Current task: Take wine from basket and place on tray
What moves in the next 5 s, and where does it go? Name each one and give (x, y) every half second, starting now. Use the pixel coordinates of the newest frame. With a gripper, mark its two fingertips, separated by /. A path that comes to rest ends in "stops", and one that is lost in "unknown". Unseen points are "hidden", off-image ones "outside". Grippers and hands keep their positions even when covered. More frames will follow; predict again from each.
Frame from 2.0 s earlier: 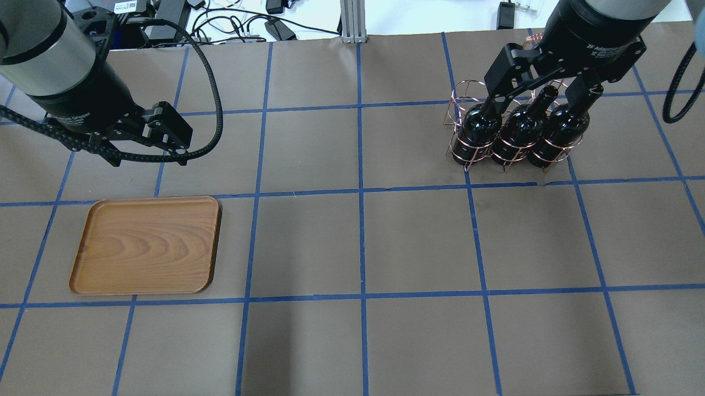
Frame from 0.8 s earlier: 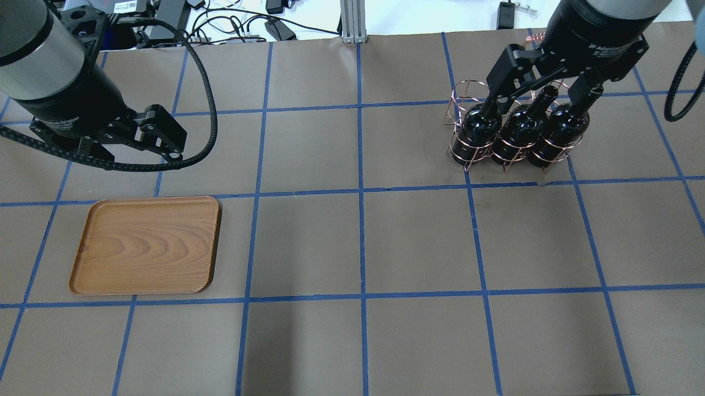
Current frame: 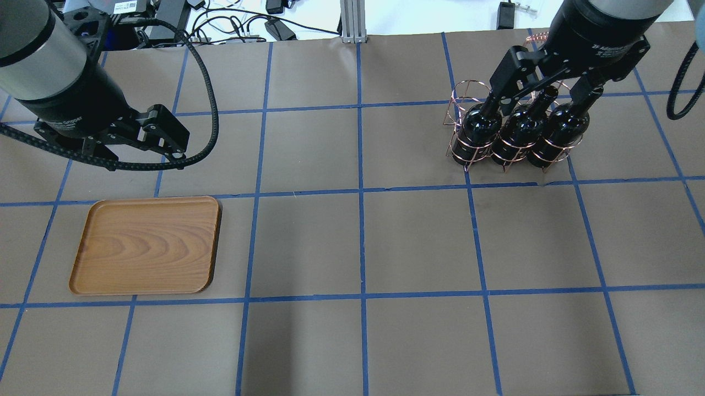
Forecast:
dark wine bottle: (522, 129) (522, 129) (522, 129) (522, 129) (522, 129) (523, 127) (527, 118) (516, 118) (463, 142) (409, 165) (340, 180)
robot's left gripper: (118, 165)/(181, 163) (118, 165)/(180, 163) (119, 165)/(181, 164) (119, 166)/(181, 165) (119, 168)/(180, 166) (117, 170)/(179, 168) (118, 173)/(179, 172) (117, 174)/(179, 172) (117, 172)/(178, 171) (97, 171)/(159, 166) (61, 169)/(122, 163)
robot's right gripper: (506, 109)/(571, 99) (510, 107)/(575, 96) (521, 77)/(583, 68) (526, 78)/(578, 71) (530, 97)/(575, 92) (527, 102)/(562, 99) (535, 103)/(552, 102) (553, 70)/(572, 68) (558, 77)/(581, 75) (431, 135)/(453, 136) (303, 171)/(322, 174)

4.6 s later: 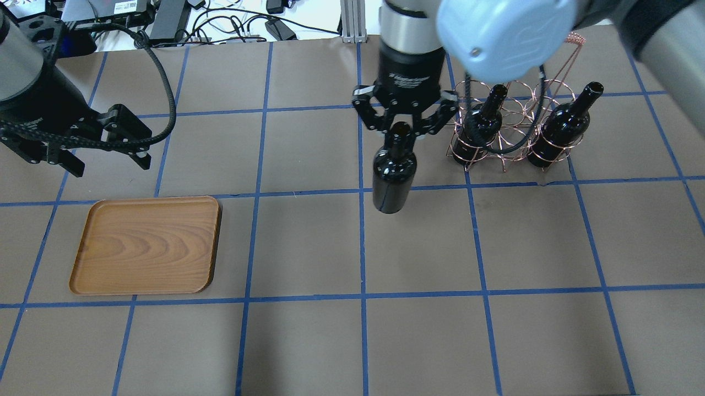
dark wine bottle: (394, 172) (319, 183) (266, 192) (261, 195) stops
robot's left gripper: (84, 171)/(146, 164) (55, 170)/(117, 164) (45, 174)/(108, 169) (41, 178)/(105, 174) (47, 175)/(110, 171) (93, 157)/(153, 159) (166, 151)/(221, 158) (203, 162)/(251, 171) (217, 164)/(259, 173) (223, 172)/(259, 179) (226, 173)/(256, 179)
robot's right gripper: (391, 146)/(411, 147) (280, 174)/(298, 177) (246, 176)/(264, 180) (233, 173)/(269, 180) (272, 135)/(327, 142) (398, 110)/(460, 107) (457, 91)/(524, 83) (465, 87)/(531, 78) (475, 82)/(541, 73) (483, 82)/(549, 74) (487, 82)/(552, 72)

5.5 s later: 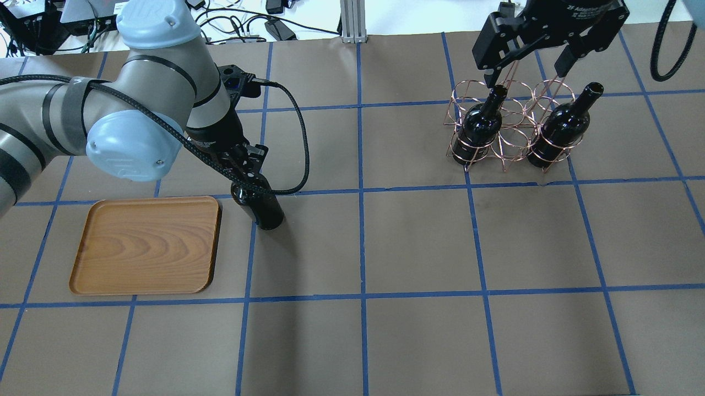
dark wine bottle: (256, 197) (249, 192) (207, 180) (145, 184) (116, 209) (113, 218) (116, 220) stops
robot's left gripper: (232, 174)/(252, 179) (229, 171)/(245, 174) (178, 147)/(195, 151) (100, 157)/(115, 161) (72, 187)/(86, 191) (74, 192)/(89, 196) (77, 193)/(91, 197) (75, 193)/(93, 198) (42, 183)/(87, 191) (26, 158)/(84, 161) (84, 152)/(146, 151)

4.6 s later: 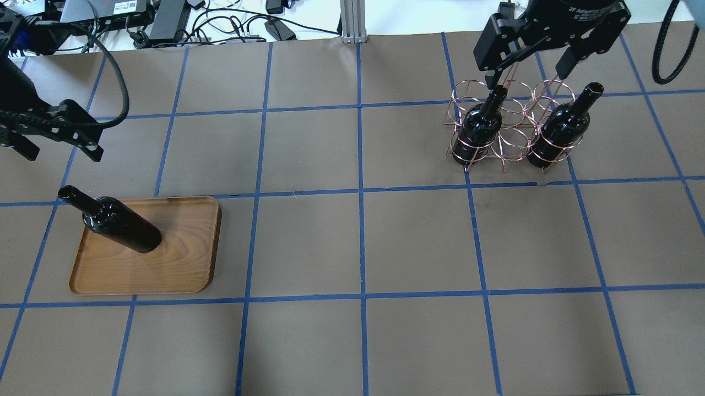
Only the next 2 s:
robot's left gripper: (39, 155)/(99, 156) (102, 152)/(164, 149) (124, 156)/(185, 152) stops

